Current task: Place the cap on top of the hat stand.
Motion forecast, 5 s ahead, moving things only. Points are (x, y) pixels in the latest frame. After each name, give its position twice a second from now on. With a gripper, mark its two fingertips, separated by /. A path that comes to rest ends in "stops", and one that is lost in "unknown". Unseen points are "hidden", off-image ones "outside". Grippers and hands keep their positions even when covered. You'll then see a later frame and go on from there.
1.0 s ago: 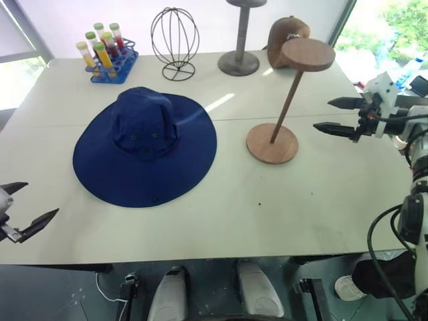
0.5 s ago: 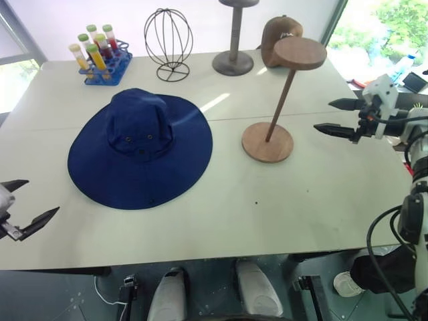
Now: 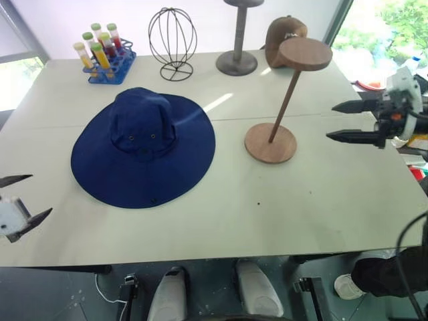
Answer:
blue wide-brimmed hat: (143, 148) (145, 147) (154, 145) (173, 143) (176, 140) (173, 137) (169, 83) (182, 47) (208, 31) (260, 30) (296, 41)
left gripper: (33, 175)/(53, 208) (83, 187)/(84, 215) (98, 164)/(98, 185) (120, 152)/(118, 174) (136, 138)/(132, 162) (138, 151)/(136, 155) (137, 89)/(135, 93) (144, 31)/(143, 35) (169, 5)/(169, 7) (218, 0)/(218, 0) (247, 15)/(247, 16)
right gripper: (331, 109)/(326, 135) (318, 123)/(328, 162) (325, 114)/(331, 155) (328, 102)/(330, 145) (326, 99)/(328, 142) (327, 106)/(328, 145) (330, 100)/(326, 140) (336, 94)/(328, 135) (349, 89)/(336, 130) (378, 86)/(364, 123) (409, 84)/(396, 116)

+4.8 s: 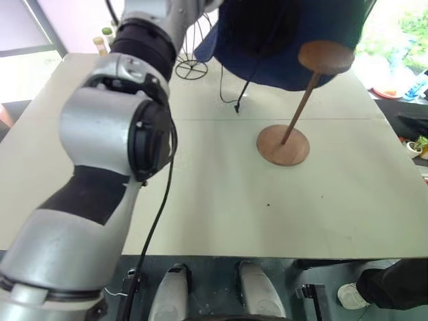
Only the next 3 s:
blue wide-brimmed hat: (289, 33) (307, 52) (320, 75) (307, 95) (294, 115) (292, 118) (292, 119)
left gripper: (246, 0)/(246, 0) (248, 37)/(248, 39) (262, 86)/(261, 90) (252, 107)/(251, 110) (242, 128)/(241, 131) (226, 126)/(223, 142) (193, 125)/(191, 158)

